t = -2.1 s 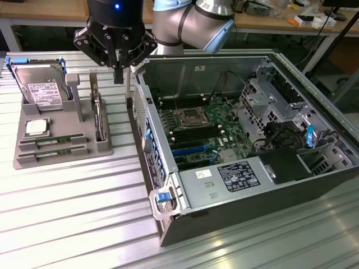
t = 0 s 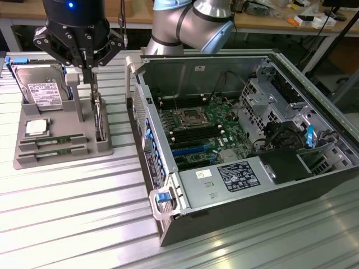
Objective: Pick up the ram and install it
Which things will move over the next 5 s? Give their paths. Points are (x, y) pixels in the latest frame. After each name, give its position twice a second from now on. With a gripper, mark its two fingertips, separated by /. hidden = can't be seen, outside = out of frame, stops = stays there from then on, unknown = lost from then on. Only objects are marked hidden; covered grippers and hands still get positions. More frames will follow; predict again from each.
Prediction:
gripper: (91, 81)/(91, 81) (85, 80)/(85, 80) (77, 80)/(77, 80) (72, 80)/(71, 80) (64, 81)/(64, 81) (58, 81)/(58, 81) (54, 81)/(54, 81) (48, 81)/(48, 81) (40, 81)/(39, 81) (33, 81)/(33, 81) (31, 81)/(31, 81)

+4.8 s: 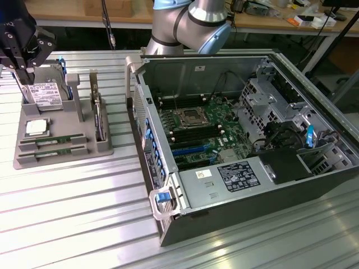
gripper: (31, 81)/(31, 81) (28, 81)/(28, 81) (24, 81)/(23, 81) (17, 81)/(17, 81) (16, 81)/(16, 81) (21, 88)/(21, 88) (28, 90)/(28, 90) (39, 90)/(39, 90) stops

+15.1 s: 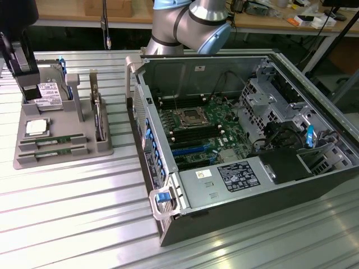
gripper: (34, 96)/(34, 96) (34, 98)/(34, 98) (38, 99)/(38, 99) (46, 100)/(46, 100) (46, 100)/(46, 100) (46, 100)/(46, 100) (46, 99)/(46, 101) (47, 96)/(45, 104) (49, 99)/(46, 107) (49, 102)/(47, 110) (50, 103)/(48, 111)

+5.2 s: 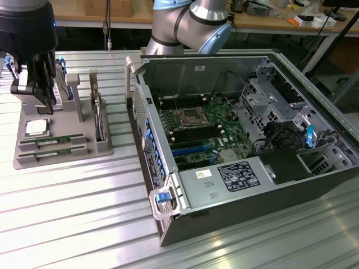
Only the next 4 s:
gripper: (50, 104)/(48, 112) (51, 105)/(49, 113) (51, 107)/(49, 115) (52, 108)/(50, 116) (53, 110)/(50, 118) (53, 111)/(51, 119) stops

